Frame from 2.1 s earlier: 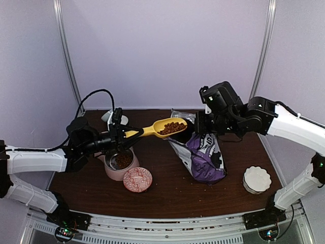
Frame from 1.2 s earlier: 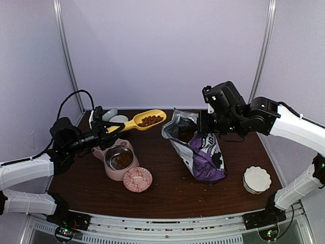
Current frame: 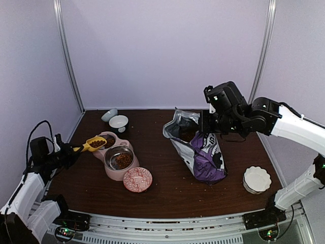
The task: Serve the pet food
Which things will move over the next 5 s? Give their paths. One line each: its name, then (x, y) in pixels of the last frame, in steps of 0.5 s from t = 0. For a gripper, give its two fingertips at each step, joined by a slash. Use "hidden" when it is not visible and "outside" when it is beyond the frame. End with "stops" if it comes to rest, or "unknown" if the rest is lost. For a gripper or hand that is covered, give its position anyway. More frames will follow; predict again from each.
yellow plastic scoop: (92, 144) (90, 144) (88, 141) (85, 135) (84, 135) (93, 127) (115, 122) (141, 137) (157, 153) (159, 158) hidden
purple puppy food bag: (197, 147) (197, 147) (197, 147) (197, 147) (197, 147) (193, 150) (189, 153) (188, 156) (184, 160) (180, 162) (179, 162)
robot's left gripper: (81, 150)/(82, 147) (79, 148)/(80, 144) (78, 145)/(80, 142) (74, 138)/(77, 135) (73, 135)/(76, 134) (69, 123)/(73, 122) (101, 124)/(103, 124) (126, 137)/(128, 137) (147, 152)/(150, 152) (144, 154)/(148, 154) (147, 157)/(151, 157)
robot's right gripper: (200, 122)/(200, 122) (200, 122)/(201, 122) (200, 121)/(201, 121) (200, 122)/(201, 122) (199, 122)/(200, 122) (193, 124)/(193, 124) (177, 131)/(177, 131) (172, 135)/(172, 135) (166, 139)/(171, 139) (196, 133)/(215, 134) (208, 159)/(219, 161)

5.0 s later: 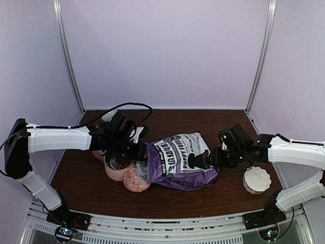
yellow plastic scoop: hidden hidden (173, 142) (169, 141) (167, 141) (162, 136) (159, 132) (158, 124) (132, 136) (109, 148) (102, 151)
purple puppy food bag: (179, 162) (182, 160) (186, 155) (186, 155) (189, 154) (196, 152) (198, 150) stops
robot's left gripper: (148, 157)/(152, 157) (163, 155)/(166, 154) (160, 140)/(163, 139) (157, 140)/(159, 139) (157, 140)/(159, 139) (145, 138)/(146, 136) (140, 135)/(141, 133) (139, 128)/(138, 126) (107, 133)/(107, 130) (95, 153)/(97, 150) (88, 154)/(91, 152)
robot's right gripper: (207, 160)/(218, 162) (207, 163)/(214, 165) (206, 153)/(221, 155) (177, 121)/(196, 122) (158, 128)/(177, 125) (185, 125)/(186, 125) (193, 122)/(194, 122) (194, 121)/(195, 122) stops

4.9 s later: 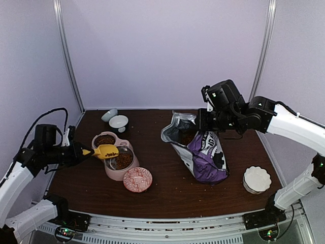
yellow plastic scoop: (104, 151) (97, 148) (90, 145) (82, 143) (79, 143) (80, 145) stops
purple puppy food bag: (197, 148) (197, 148) (197, 148) (197, 148) (197, 149) (197, 149) (197, 149) (195, 155) (187, 157) (178, 155) (176, 156)
robot's left gripper: (90, 154)/(93, 151) (85, 154)/(88, 152) (79, 146)/(83, 145) (67, 140)/(70, 138) (76, 141)/(79, 139) (77, 152)/(85, 145) (60, 147)/(75, 138) (77, 122)/(94, 121) (123, 123)/(134, 122) (141, 143)/(151, 140) (149, 140)/(149, 140)
robot's right gripper: (196, 121)/(197, 121) (196, 121)/(197, 121) (196, 121)/(197, 121) (195, 121)/(196, 121) (193, 122)/(194, 122) (192, 122)/(193, 122) (193, 122)/(194, 122) (194, 133)/(195, 133) (194, 125)/(195, 125) (174, 123)/(180, 123) (195, 120)/(217, 122)

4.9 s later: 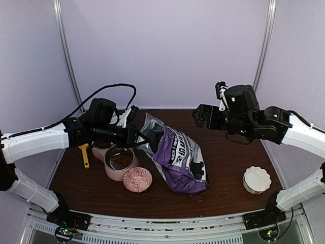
purple puppy food bag: (176, 156) (177, 158) (178, 164) (177, 167) (174, 166) (173, 164) (174, 166) (173, 174) (172, 176) (173, 179) (174, 181)
robot's left gripper: (148, 141)/(148, 141) (162, 135)/(162, 135) (184, 143)/(184, 143) (172, 133)/(180, 140) (155, 139)/(168, 143) (154, 159)/(169, 166) (162, 160)/(162, 160) (145, 162)/(145, 162) (144, 163)/(144, 163) (149, 129)/(152, 152) (187, 143)/(188, 162)
robot's right gripper: (192, 114)/(214, 117) (182, 162)/(201, 157) (178, 171)/(196, 161) (201, 145)/(217, 140) (188, 155)/(206, 151) (185, 151)/(206, 148) (204, 135)/(222, 134) (212, 142)/(222, 134) (193, 154)/(195, 143) (200, 160)/(200, 160) (201, 162)/(201, 162)

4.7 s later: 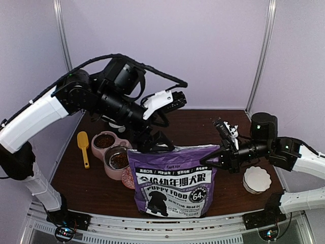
robot's left gripper: (169, 126)/(173, 149) (190, 157)/(190, 157) (190, 157)/(190, 157) (189, 157)/(189, 157) (189, 155)/(190, 157) (205, 148)/(207, 160) (207, 157)/(207, 158) (202, 157)/(202, 158) (195, 155)/(195, 156) (182, 150)/(183, 156) (170, 150)/(170, 150)
robot's right gripper: (200, 162)/(200, 162) (203, 164)/(203, 160) (206, 160)/(205, 156) (207, 160)/(205, 155) (210, 157)/(210, 157) stops

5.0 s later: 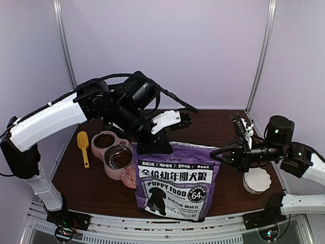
purple puppy food bag: (176, 181) (177, 180) (178, 179) (179, 180) (191, 182) (196, 182) stops
robot's left gripper: (169, 150)/(170, 150) (161, 146)/(161, 148) (150, 141)/(151, 147) (147, 144)/(147, 144) (159, 151)/(159, 151) (169, 140)/(170, 147) (161, 137)/(163, 149) (161, 141)/(164, 151) (165, 147)/(165, 150) stops
robot's right gripper: (211, 156)/(211, 155) (212, 156)/(212, 155) (213, 156)/(213, 156) (214, 156)/(214, 156) (213, 143)/(216, 133) (193, 148)/(197, 136) (190, 154)/(190, 153) (185, 154)/(185, 149) (172, 153)/(173, 152) (179, 154)/(180, 151) (186, 155)/(186, 153)

